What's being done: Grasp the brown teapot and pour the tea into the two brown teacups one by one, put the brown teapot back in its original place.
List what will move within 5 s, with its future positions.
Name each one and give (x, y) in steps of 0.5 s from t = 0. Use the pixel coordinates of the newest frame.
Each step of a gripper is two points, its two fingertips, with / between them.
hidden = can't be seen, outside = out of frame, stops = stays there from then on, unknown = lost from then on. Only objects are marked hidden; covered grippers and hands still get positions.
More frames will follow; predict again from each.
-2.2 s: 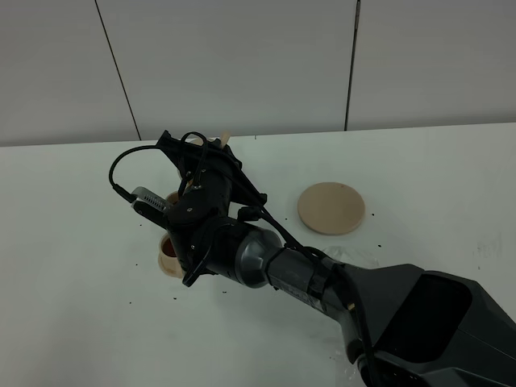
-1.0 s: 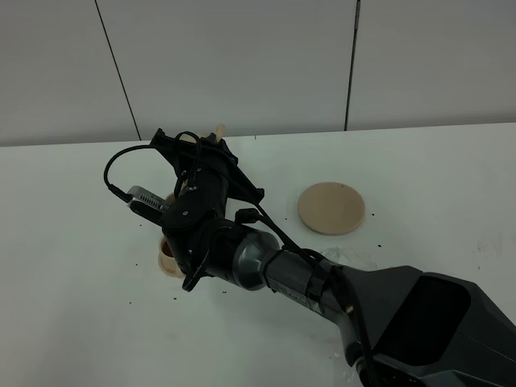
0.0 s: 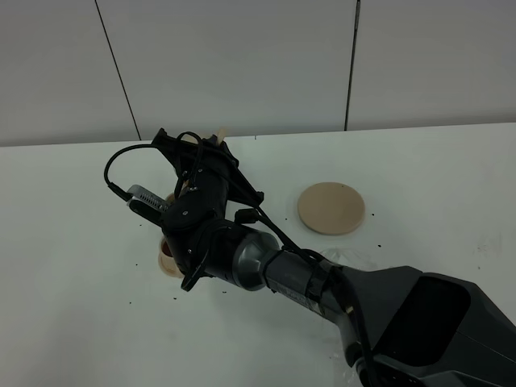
brown teapot: (203, 163) (205, 166) (207, 168) (203, 165) (200, 167) (202, 168) (208, 180) (210, 188) (216, 183) (225, 180) (225, 189)
black robot gripper: (214, 138)/(223, 144) (218, 141)/(228, 148) (222, 144)/(231, 151) (220, 141)/(228, 149) (219, 146)/(227, 154) (226, 149)/(232, 159) (236, 174)/(240, 182) (243, 187)/(248, 182) (250, 198)/(258, 192) (252, 199)/(261, 194) (249, 210)/(259, 204)

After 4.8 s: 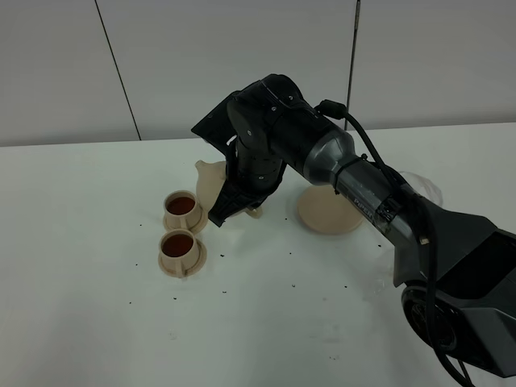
brown teapot: (225, 189) (226, 190) (225, 194) (224, 198) (232, 195) (250, 182) (270, 171) (318, 176) (340, 186) (337, 194) (338, 194)
black robot gripper: (249, 210)/(259, 204) (249, 210)/(259, 204) (247, 215)/(257, 209) (246, 220)/(256, 214) (253, 216)/(263, 211) (271, 204)/(281, 198) (291, 192)/(301, 187) (338, 198)/(349, 193) (359, 208)/(370, 203) (353, 216)/(365, 212) (355, 216)/(367, 211)

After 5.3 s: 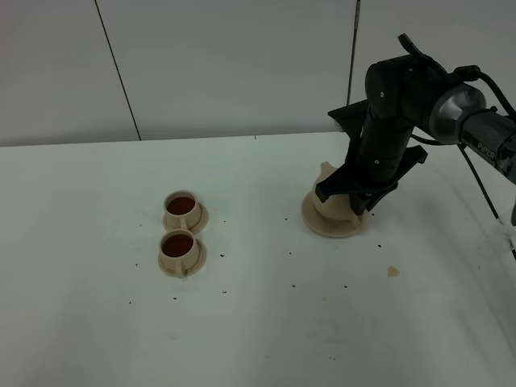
black robot gripper: (357, 215)/(368, 211) (352, 220)/(369, 213) (347, 224)/(370, 215) (366, 213)/(396, 204) (416, 184)/(452, 178) (456, 160)/(497, 156) outside outside outside outside outside

